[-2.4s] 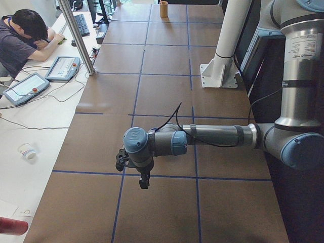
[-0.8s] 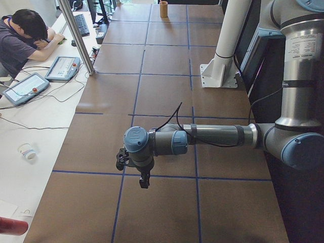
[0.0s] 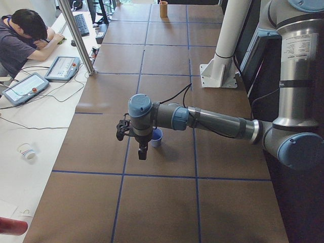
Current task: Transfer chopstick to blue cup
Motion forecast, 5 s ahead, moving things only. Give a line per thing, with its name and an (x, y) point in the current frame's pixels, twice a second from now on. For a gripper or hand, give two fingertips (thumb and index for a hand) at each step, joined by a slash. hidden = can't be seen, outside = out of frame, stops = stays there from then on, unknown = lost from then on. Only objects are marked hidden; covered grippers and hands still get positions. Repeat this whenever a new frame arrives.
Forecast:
blue cup: (156, 138) (156, 138) (156, 138) (156, 138) (156, 138) (156, 134) (155, 119) (156, 93) (157, 67) (159, 66) (160, 66)
robot's left gripper: (145, 155)/(148, 139) (151, 141)/(152, 126) (154, 147)/(154, 133) (157, 148)/(157, 134) (156, 146)/(157, 139) (157, 140)/(157, 139) (153, 122)/(153, 121) (151, 85)/(151, 85) (159, 67)/(159, 67) (161, 66)/(161, 66) (162, 68)/(162, 68)

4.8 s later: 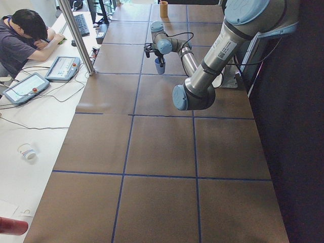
hand on the left: (36, 42)/(34, 44) (36, 42)/(34, 44) (36, 42)/(34, 44) (36, 42)/(34, 45) (38, 45)/(39, 48) (40, 47)/(44, 51) (41, 49)/(47, 53) (41, 49)/(47, 53) (41, 49)/(46, 54) stops
robot's left gripper: (162, 68)/(162, 67) (162, 69)/(162, 69) (162, 70)/(161, 64) (162, 67)/(160, 58) (164, 68)/(163, 58) stops

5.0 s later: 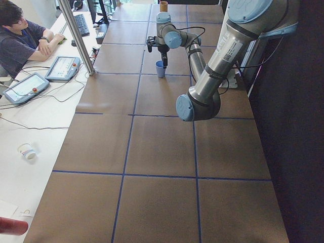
pink chopstick: hidden hidden hidden hidden hidden hidden hidden hidden hidden (145, 25) (154, 41)
hand on the left: (39, 50)/(44, 55) (39, 49)/(43, 55) (38, 49)/(41, 55) (38, 49)/(40, 54) stops
robot's left gripper: (165, 69)/(164, 59) (166, 69)/(164, 59) (166, 68)/(164, 59) (167, 68)/(164, 59) (166, 68)/(164, 59) (166, 68)/(164, 59) (163, 68)/(161, 59) (154, 81)/(154, 71) (144, 98)/(146, 87) (139, 116)/(143, 104) (136, 127)/(140, 113)
robot's right gripper: outside outside outside outside outside outside outside outside outside (135, 11)/(135, 10) (145, 30)/(145, 29)

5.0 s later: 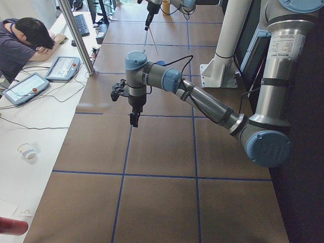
pink chopstick: (154, 41) (159, 52) (158, 57) (156, 62) stops
robot's left gripper: (136, 127)/(141, 113) (136, 129)/(140, 115) (137, 130)/(141, 116) (137, 132)/(141, 117) (135, 146)/(139, 131) (141, 164)/(146, 147) (147, 179)/(152, 161) (150, 184)/(153, 165) stops
robot's right gripper: (145, 30)/(145, 29) (151, 40)/(151, 40) (151, 43)/(152, 39) (148, 37)/(150, 30) (145, 18)/(146, 11) (147, 5)/outside outside outside outside outside outside

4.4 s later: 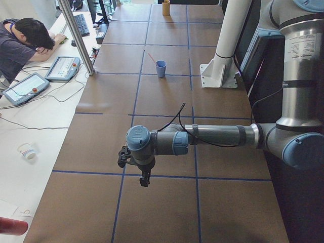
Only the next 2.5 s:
hand on the left: (37, 49)/(38, 53) (38, 48)/(39, 52) (38, 47)/(40, 52) (38, 46)/(40, 51) (34, 45)/(35, 51) (30, 45)/(30, 50)

